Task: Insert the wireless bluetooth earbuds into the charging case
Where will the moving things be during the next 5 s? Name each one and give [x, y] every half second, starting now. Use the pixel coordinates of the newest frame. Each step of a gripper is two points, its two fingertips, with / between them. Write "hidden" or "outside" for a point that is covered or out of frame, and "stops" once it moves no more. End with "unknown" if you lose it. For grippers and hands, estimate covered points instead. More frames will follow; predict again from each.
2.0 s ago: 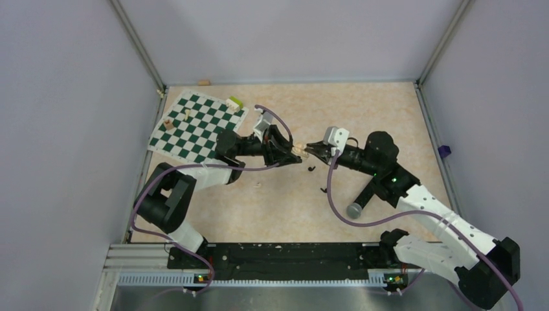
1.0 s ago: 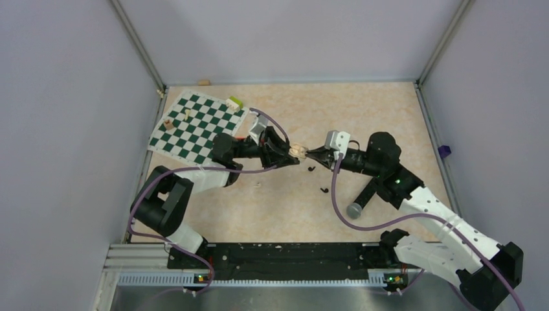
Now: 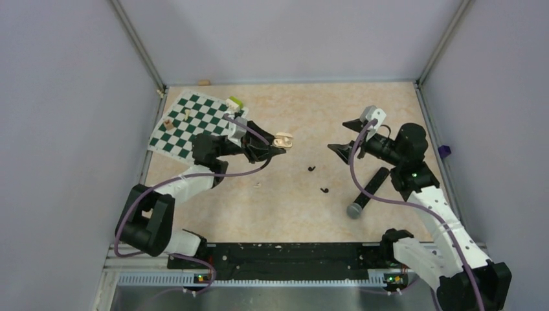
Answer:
beige charging case: [283, 140] [284, 143] [287, 145] [289, 147] [289, 148] [290, 148] [291, 151] [292, 155] stops
robot's left gripper: [286, 142]/[286, 149] [286, 144]/[287, 150] [293, 148]/[292, 155] [293, 149]/[292, 155] [293, 150]/[292, 156] [293, 150]/[292, 156] [293, 154]/[292, 160] [294, 158]/[293, 164] stops
robot's right gripper: [329, 143]/[342, 124] [307, 132]/[316, 105] [294, 139]/[306, 116] [291, 142]/[303, 118] [289, 144]/[301, 119] [294, 148]/[305, 121] [297, 146]/[302, 119] [300, 180]/[297, 151] [301, 178]/[299, 148] [303, 185]/[300, 154] [300, 187]/[297, 157]

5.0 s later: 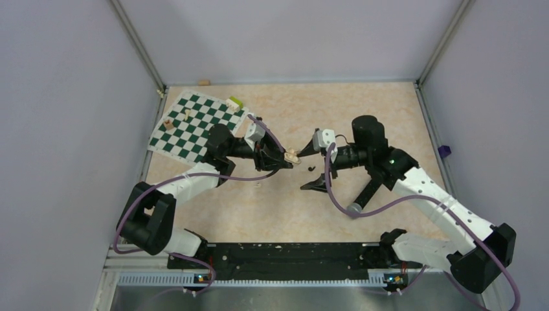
beige charging case: [292, 156] [276, 148] [263, 147] [263, 150] [264, 148] [263, 148] [257, 146] [242, 143] [228, 143] [227, 145] [228, 148]
robot's left gripper: [295, 159]/[294, 165] [273, 140]/[273, 147] [262, 156]/[263, 163] [264, 151]/[265, 158] [264, 149]/[266, 156] [265, 149]/[266, 156] [260, 150]/[261, 157] [243, 142]/[245, 149] [229, 144]/[231, 151] [228, 146]/[230, 153] [229, 150]/[231, 157]
robot's right gripper: [300, 187]/[297, 157] [313, 171]/[319, 139] [326, 164]/[339, 139] [332, 158]/[349, 134] [331, 159]/[347, 135] [330, 162]/[344, 137] [295, 181]/[299, 156] [263, 195]/[268, 180] [259, 188]/[266, 176] [256, 179]/[262, 174] [257, 184]/[262, 178]

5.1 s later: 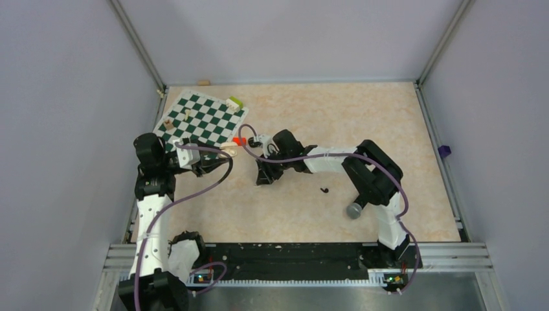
beige charging case: [228, 149] [229, 152] [240, 148] [252, 146] [259, 155] [268, 163] [276, 173] [278, 175] [278, 175] [279, 175] [274, 171]
robot's left gripper: [229, 150]/[231, 157] [229, 151]/[231, 158] [239, 149]/[240, 155] [255, 144]/[255, 151] [261, 154]/[260, 160] [269, 162]/[269, 168] [280, 176]/[279, 182] [281, 178]/[280, 184] [281, 177]/[280, 183] [281, 178]/[280, 184] [277, 173]/[275, 179]
robot's right gripper: [257, 184]/[262, 179] [259, 186]/[259, 186] [279, 142]/[280, 141] [298, 150]/[298, 150] [301, 189]/[301, 189] [294, 188]/[297, 162] [286, 182]/[288, 153] [283, 173]/[291, 148] [280, 179]/[287, 154] [292, 159]/[304, 134] [296, 155]/[307, 139]

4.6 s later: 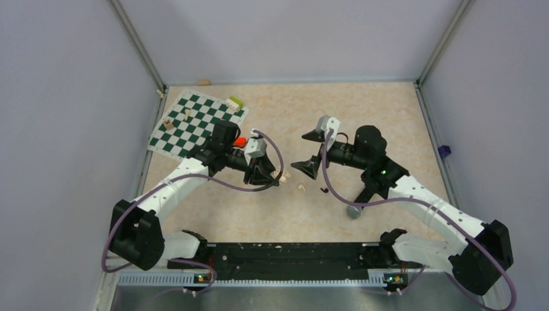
beige charging case: [280, 175] [272, 169] [263, 158] [259, 156] [259, 157] [259, 159] [259, 159] [270, 169] [271, 171] [274, 173] [267, 162]
robot's left gripper: [281, 178]/[280, 184] [274, 170]/[273, 176] [264, 160]/[264, 167] [261, 157]/[261, 165] [261, 158]/[261, 165] [261, 158]/[261, 165] [261, 158]/[261, 165] [273, 169]/[272, 175] [274, 173]/[273, 179] [275, 173]/[274, 179] [271, 165]/[270, 171]
robot's right gripper: [292, 162]/[302, 136] [297, 161]/[307, 147] [295, 180]/[304, 165] [297, 191]/[303, 172] [304, 188]/[309, 168] [307, 178]/[312, 158] [309, 193]/[306, 174] [283, 176]/[282, 146] [272, 177]/[276, 153] [288, 156]/[291, 133] [304, 187]/[302, 161]

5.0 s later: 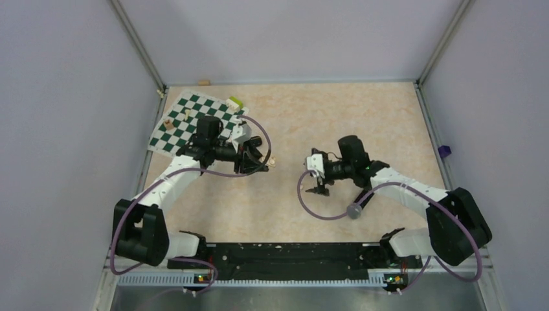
beige charging case: [267, 162] [263, 151] [263, 152] [263, 152] [264, 152] [265, 154] [269, 162] [272, 170] stops
beige earbud: [300, 186] [300, 186] hidden hidden hidden hidden [294, 161] [283, 173] [277, 173] stops
robot's left gripper: [269, 163]/[269, 168] [264, 152]/[264, 158] [264, 154]/[264, 159] [264, 154]/[264, 159] [264, 154]/[264, 160] [266, 156]/[266, 161] [271, 165]/[272, 171] [275, 171]/[275, 177] stops
robot's right gripper: [305, 189]/[303, 164] [309, 199]/[305, 180] [299, 192]/[296, 181] [301, 188]/[299, 181] [297, 186]/[296, 183] [296, 171]/[296, 169] [296, 156]/[296, 154] [284, 173]/[283, 170] [278, 172]/[278, 170] stops

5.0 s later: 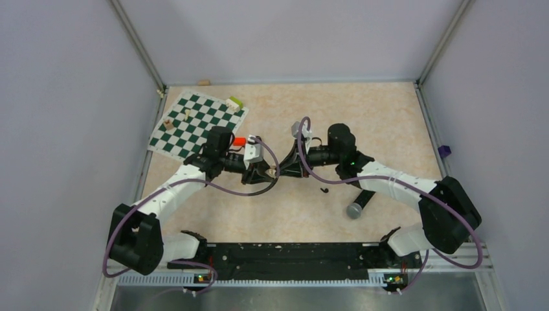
beige charging case: [271, 172] [270, 173] [270, 172] [271, 173] [272, 174] [270, 174] [265, 169] [262, 166] hidden [217, 182] [234, 171]
robot's left gripper: [275, 174]/[275, 180] [274, 174]/[273, 180] [273, 173]/[273, 179] [274, 174]/[274, 180] [275, 175]/[275, 181] [276, 177]/[275, 183] [275, 176]/[275, 182] [243, 160]/[245, 166] [202, 178]/[205, 182] [211, 186]/[213, 188] [231, 164]/[235, 167]
robot's right gripper: [274, 172]/[274, 170] [274, 175]/[274, 172] [274, 171]/[275, 169] [274, 170]/[274, 165] [280, 160]/[282, 151] [279, 174]/[280, 165] [278, 180]/[277, 170] [296, 150]/[300, 139] stops

